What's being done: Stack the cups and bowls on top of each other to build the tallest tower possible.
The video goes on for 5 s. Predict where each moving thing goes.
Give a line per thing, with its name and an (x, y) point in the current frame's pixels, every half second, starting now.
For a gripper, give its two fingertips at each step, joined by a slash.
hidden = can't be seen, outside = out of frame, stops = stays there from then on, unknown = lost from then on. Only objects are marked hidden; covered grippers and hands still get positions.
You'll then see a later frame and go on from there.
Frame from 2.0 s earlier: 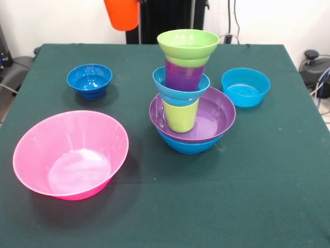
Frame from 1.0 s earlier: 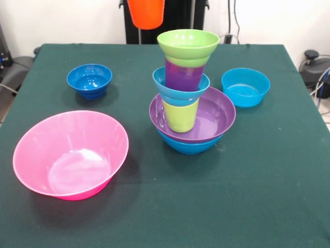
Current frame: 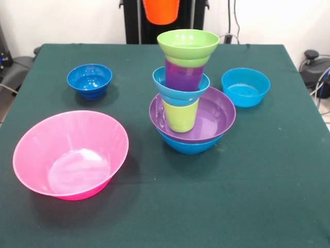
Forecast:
orange cup: (161, 1) (182, 2) (184, 6) (177, 11) (178, 11) (182, 11) (182, 11) (181, 11) (182, 12) (183, 17) (184, 24)
gripper: outside outside outside (199, 1)/(199, 1) (200, 1)/(200, 1) (204, 1)/(204, 1) (204, 1)/(204, 1) (204, 0)/(204, 0) (204, 0)/(204, 0) (206, 6)/(206, 6) (207, 13)/(207, 13)

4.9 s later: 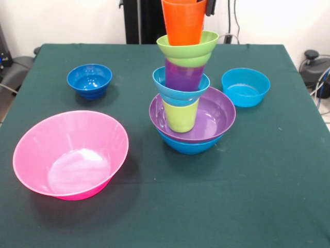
orange cup: (184, 24) (186, 24) (181, 24) (181, 26) (183, 27) (182, 27) (180, 26) (181, 26) (185, 32) stops
gripper: (207, 13)/(207, 13) (209, 13)/(209, 13) (206, 13)/(206, 13) (202, 16)/(202, 16) (207, 18)/(207, 18) (204, 18)/(204, 18) (203, 18)/(203, 18) (205, 17)/(205, 17) (213, 22)/(191, 18) (208, 23)/(185, 18) (208, 23)/(185, 18)

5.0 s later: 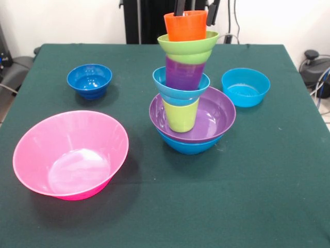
orange cup: (186, 34) (186, 34) (186, 34) (186, 34) (186, 33) (187, 33) (187, 33) (187, 33) (187, 32) (187, 32) (191, 29)
gripper: (208, 23)/(185, 18) (208, 23)/(184, 18) (208, 23)/(184, 18) (208, 23)/(185, 18) (208, 23)/(185, 18) (212, 22)/(188, 17) (215, 21)/(191, 16) (214, 20)/(190, 15) (214, 18)/(190, 13) stops

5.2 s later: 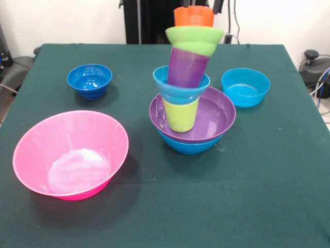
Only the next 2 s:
orange cup: (193, 26) (198, 33) hidden hidden hidden
green bowl: (194, 41) (215, 61) (221, 65) stops
purple cup: (187, 69) (196, 75) (193, 77) stops
small light blue bowl: (181, 85) (188, 83) (184, 81) stops
lime green cup: (180, 111) (198, 104) (204, 104) (190, 100) (200, 104)
gripper: (215, 12)/(191, 6) (215, 5)/outside (215, 5)/outside (214, 4)/outside (214, 2)/outside

